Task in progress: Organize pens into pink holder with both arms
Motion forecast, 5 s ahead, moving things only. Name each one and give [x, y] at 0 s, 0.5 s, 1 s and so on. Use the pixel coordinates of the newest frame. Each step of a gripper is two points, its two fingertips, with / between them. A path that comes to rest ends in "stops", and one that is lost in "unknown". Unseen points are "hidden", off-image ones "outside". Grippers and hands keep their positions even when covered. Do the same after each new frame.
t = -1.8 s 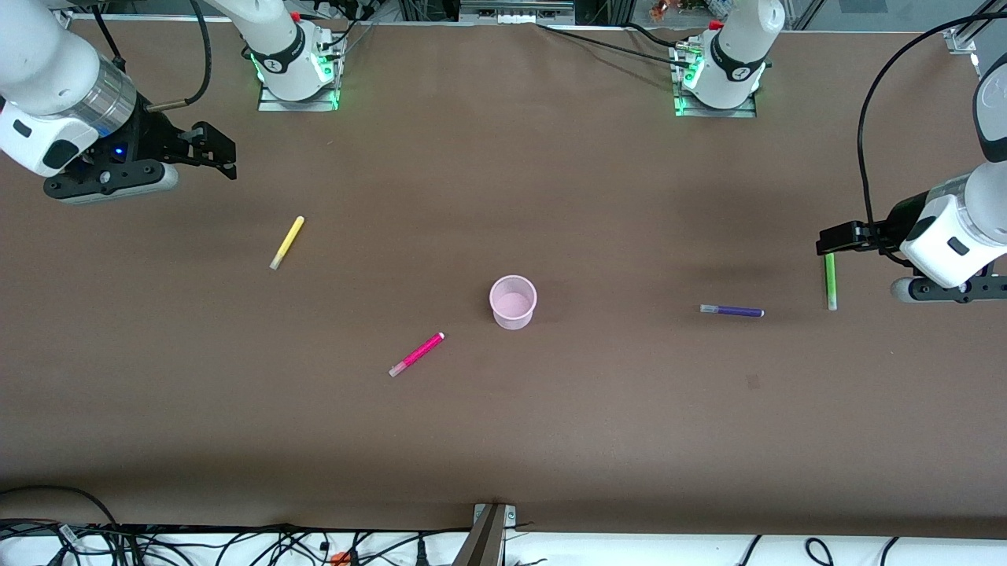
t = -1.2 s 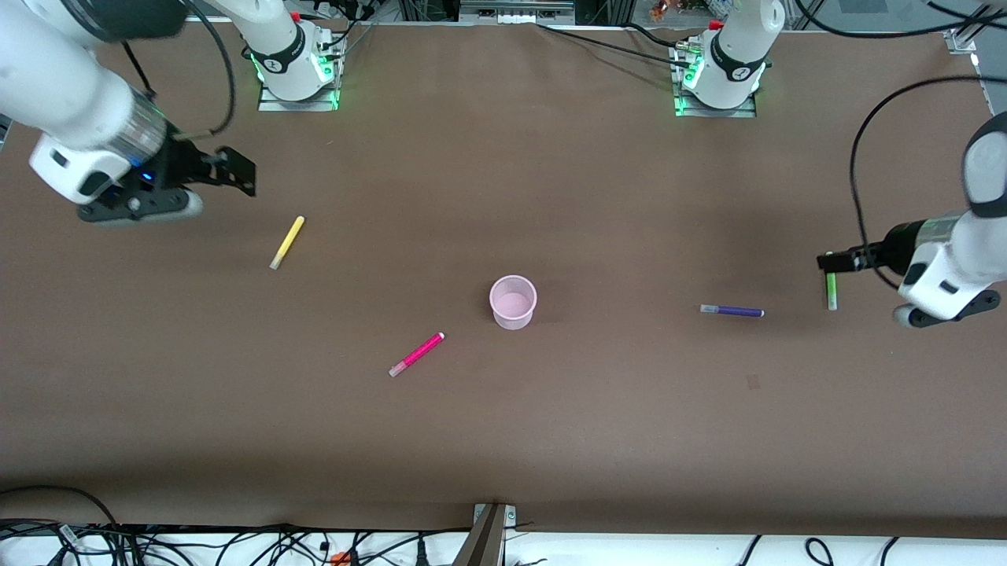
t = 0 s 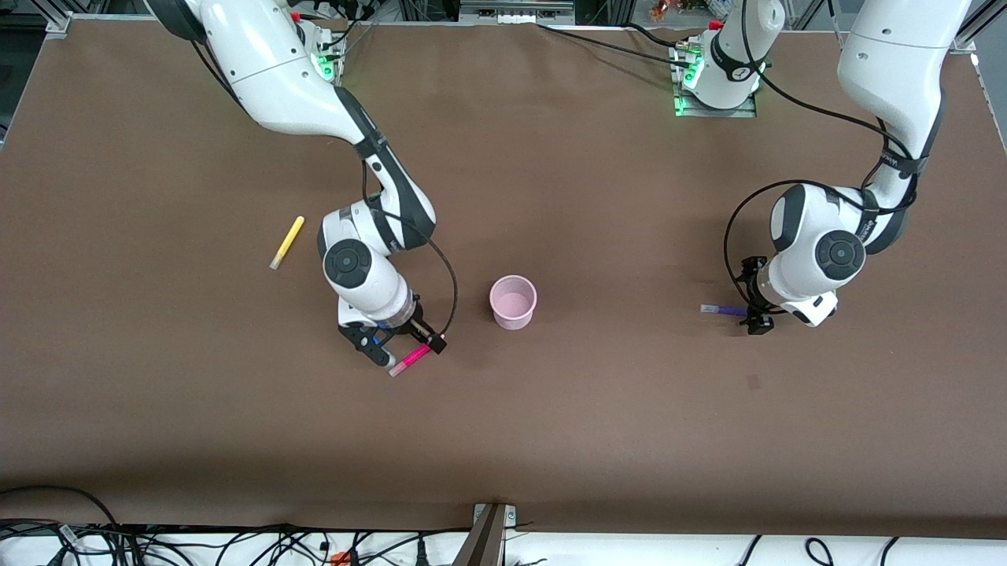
pink pen: [417, 354] [417, 355] [417, 357] [419, 357] [420, 356] [419, 351] [413, 338] [438, 318] [494, 288] [506, 290] [517, 293]
purple pen: [732, 311] [732, 311] [732, 311] [732, 310] [752, 313] [780, 308] [787, 305] [768, 302] [760, 302] stops
robot's left gripper: [742, 323]/[738, 283] [745, 330]/[737, 292] [736, 325]/[729, 290] [733, 317]/[730, 304] [749, 322]/[746, 314] [790, 311]/[789, 302] [794, 312]/[792, 303] [772, 311]/[772, 302] [763, 310]/[763, 301] stops
robot's right gripper: [406, 322]/[436, 346] [417, 340]/[439, 361] [423, 347]/[432, 356] [423, 346]/[432, 355] [424, 347]/[430, 352] [423, 340]/[429, 345] [415, 326]/[422, 332] [440, 306]/[446, 313] [500, 273]/[505, 282] [537, 264]/[542, 273] [536, 272]/[539, 280]

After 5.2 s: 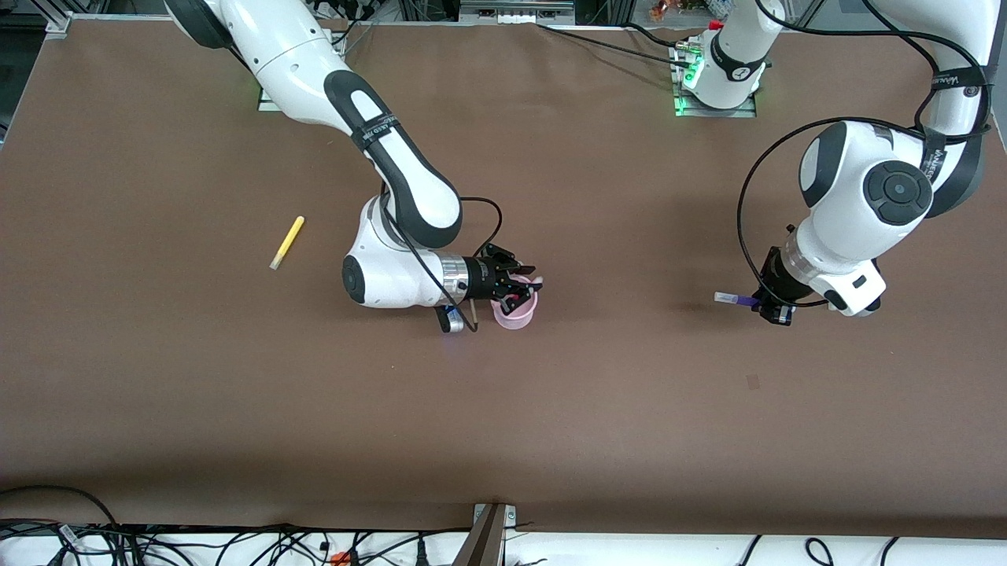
purple pen: [752, 302] [742, 306] [672, 301] [595, 310] [561, 310] [542, 303] [529, 300] [527, 303] [525, 300] [523, 307] [511, 308]
robot's left gripper: [754, 310]/[754, 301] [753, 313]/[753, 304] [669, 307]/[670, 298] [591, 320]/[594, 312] [553, 313]/[558, 307] [541, 302]/[546, 296] [532, 309]/[537, 304] [530, 310]/[535, 305] [523, 304]/[529, 299] [525, 312]/[535, 301] [520, 326]/[543, 301]
robot's right gripper: [533, 271]/[539, 285] [500, 267]/[520, 305] [406, 273]/[439, 303] [307, 219]/[353, 236] [208, 201]/[263, 206] [185, 196]/[244, 199] [146, 197]/[208, 199] [129, 187]/[192, 190] [143, 185]/[204, 186] stops

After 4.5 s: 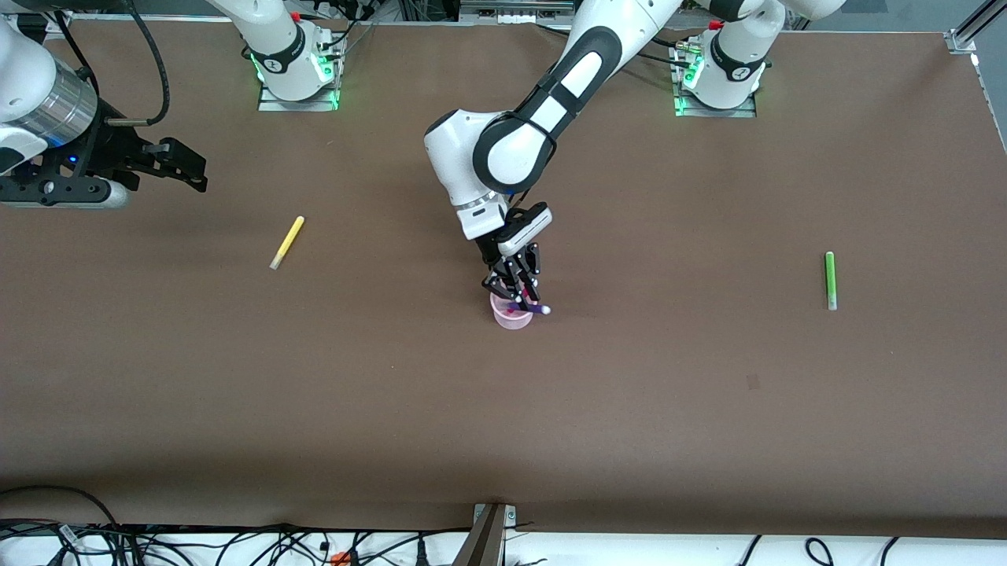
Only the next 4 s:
robot's left gripper: [526, 310]/[534, 302] [518, 323]/[541, 298] [569, 353]/[591, 316] [679, 330]/[712, 286] [809, 286]/[865, 265] [844, 259]/[902, 251] [835, 234]/[892, 231] stops
robot's right gripper: [140, 186]/[202, 187] [138, 189]/[200, 190] [133, 189]/[196, 190] [132, 189]/[195, 190] [132, 189]/[195, 190] [132, 189]/[195, 190] [112, 183]/[174, 187] stops

